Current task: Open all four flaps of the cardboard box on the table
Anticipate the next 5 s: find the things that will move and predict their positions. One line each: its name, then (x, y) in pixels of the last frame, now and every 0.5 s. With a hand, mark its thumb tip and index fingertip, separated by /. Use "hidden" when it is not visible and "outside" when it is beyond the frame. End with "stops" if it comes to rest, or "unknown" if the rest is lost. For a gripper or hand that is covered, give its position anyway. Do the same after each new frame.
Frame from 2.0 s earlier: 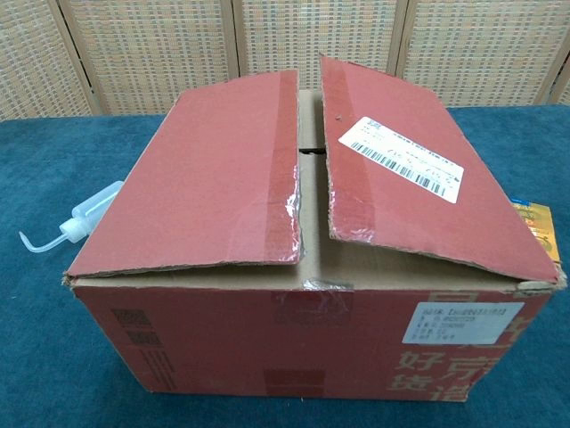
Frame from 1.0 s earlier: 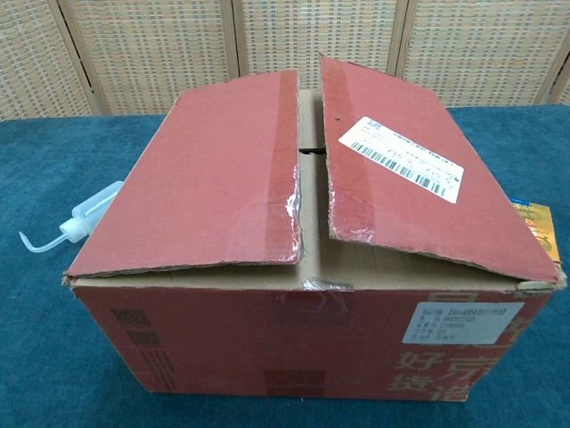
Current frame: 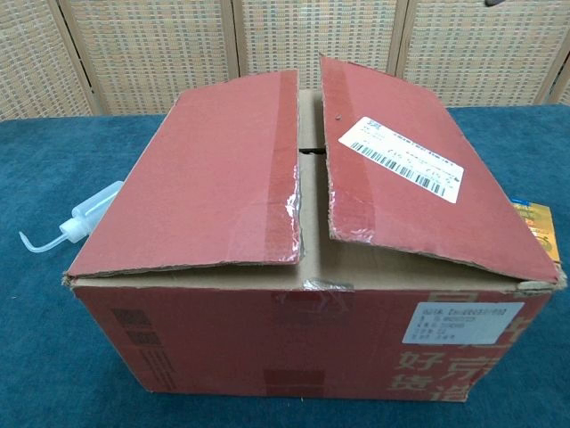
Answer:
right robot hand: outside (390, 0)/(286, 29) (368, 26)/(278, 73) (355, 62)/(287, 122) (366, 71)/(312, 135) (383, 47)/(338, 121) (454, 0)/(411, 33) (548, 0)/(493, 3) outside outside outside

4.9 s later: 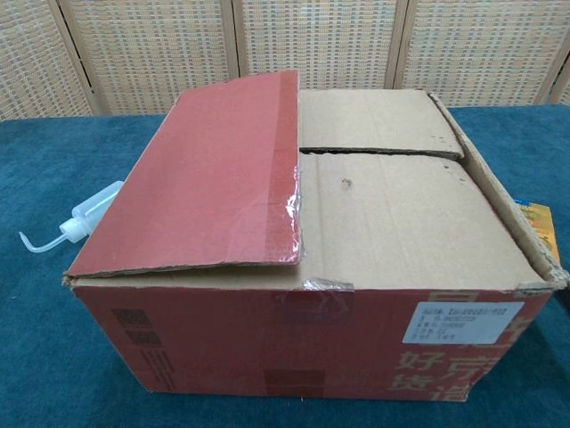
left robot hand: outside (37, 32)/(143, 24) (162, 31)/(255, 79) (260, 65)/(329, 122) (280, 97)/(332, 157) (259, 88)/(301, 155) (216, 42)/(268, 112) (124, 0)/(193, 53) (31, 0)/(100, 19) (0, 0)/(12, 33) outside

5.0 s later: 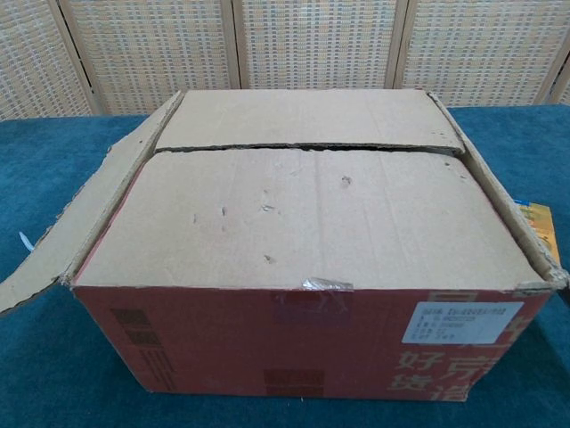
left robot hand: outside (152, 120)/(222, 23) (182, 135)/(244, 39) (210, 152)/(263, 58) (217, 156)/(266, 62) (202, 96)/(254, 0) (191, 7)/(245, 0) outside (216, 21)/(263, 0) (218, 22)/(265, 0) (199, 58)/(245, 0)

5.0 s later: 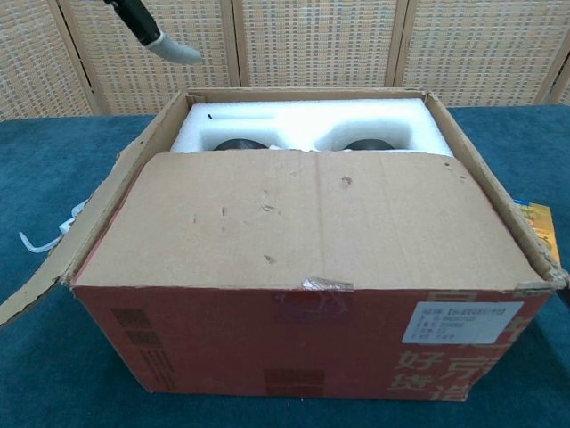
left robot hand: (199, 58)/(245, 0) (204, 120)/(229, 96) (205, 69)/(237, 116) (208, 90)/(241, 141) (214, 105)/(245, 156) (212, 116)/(241, 166) (216, 90)/(248, 141) (192, 29)/(246, 82) (154, 2)/(223, 45) (82, 21)/(150, 63) (19, 86)/(28, 141)

